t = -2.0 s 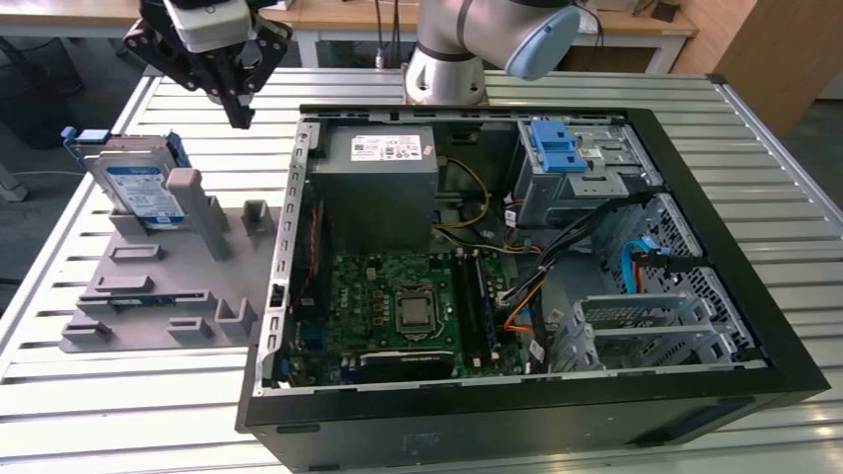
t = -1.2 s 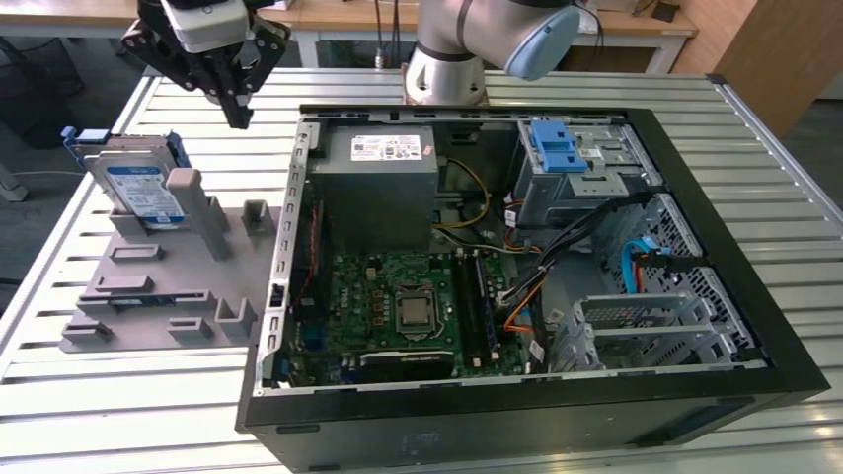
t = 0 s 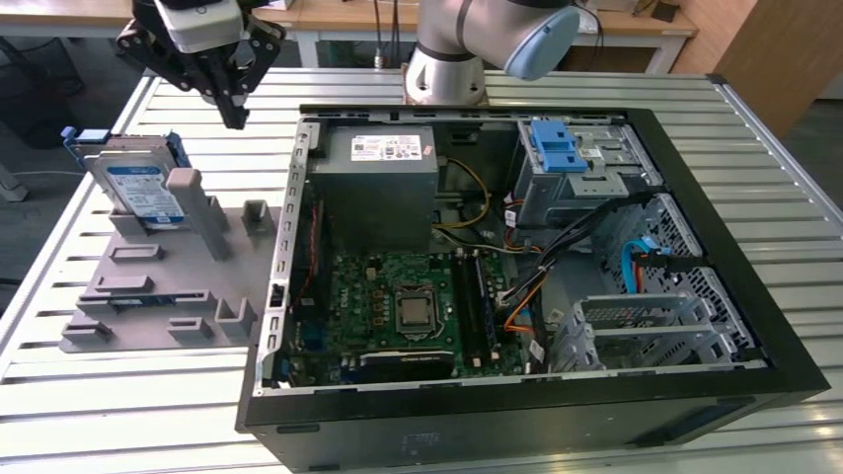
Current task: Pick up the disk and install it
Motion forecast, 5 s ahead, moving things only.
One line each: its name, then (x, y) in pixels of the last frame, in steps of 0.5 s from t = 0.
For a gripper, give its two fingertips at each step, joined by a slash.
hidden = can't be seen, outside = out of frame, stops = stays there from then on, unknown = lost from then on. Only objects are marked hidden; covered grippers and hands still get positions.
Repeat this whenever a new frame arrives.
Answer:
gripper: (239, 127)/(238, 127) (236, 128)/(235, 128) (228, 126)/(227, 126) (222, 125)/(221, 125) (221, 125)/(220, 125) (220, 125)/(219, 125) stops

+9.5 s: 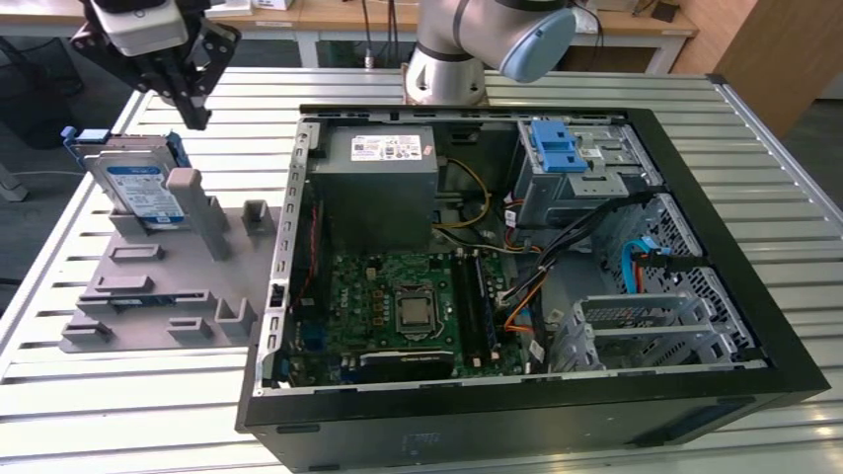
gripper: (201, 129)/(200, 129) (197, 129)/(197, 129) (191, 129)/(191, 129) (182, 128)/(181, 128) (166, 126)/(165, 126) (149, 124)/(148, 124) (139, 121)/(138, 121) (128, 119)/(127, 119) (109, 121)/(108, 121) (87, 123)/(87, 123) (84, 123)/(84, 123)

